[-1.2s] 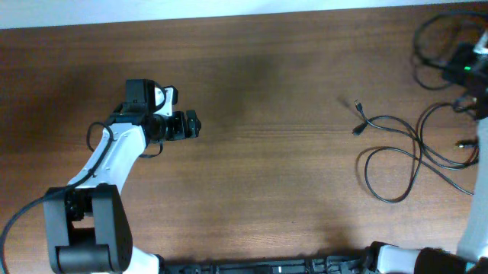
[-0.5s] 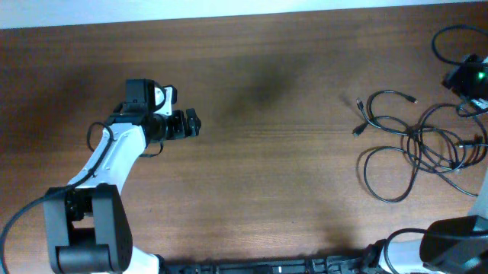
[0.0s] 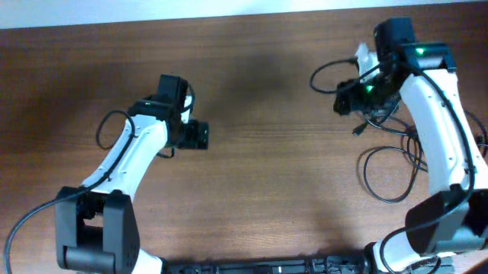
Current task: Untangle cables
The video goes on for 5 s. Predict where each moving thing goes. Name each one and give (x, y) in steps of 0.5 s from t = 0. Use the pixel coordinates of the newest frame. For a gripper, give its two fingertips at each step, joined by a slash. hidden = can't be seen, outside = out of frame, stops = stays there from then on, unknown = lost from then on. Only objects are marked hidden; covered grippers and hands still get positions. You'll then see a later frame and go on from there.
robot's left gripper: (169, 140)/(205, 140) (160, 154)/(196, 151) (146, 156)/(186, 157) (146, 157)/(186, 157) (146, 157)/(186, 157) (146, 157)/(186, 157) (146, 157)/(186, 158) (146, 157)/(186, 158) (146, 157)/(186, 158) (133, 155)/(174, 154) (140, 157)/(181, 160)
robot's right gripper: (336, 109)/(363, 109) (339, 149)/(366, 149) (355, 164)/(399, 161) (355, 164)/(399, 161) (357, 168)/(402, 162) (353, 146)/(397, 139) (346, 144)/(387, 138) (338, 152)/(377, 147) stops

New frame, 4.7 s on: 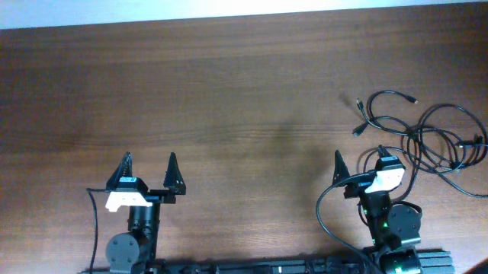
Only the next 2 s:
robot's left gripper: (130, 152)/(172, 153) (142, 159)/(183, 162) stops

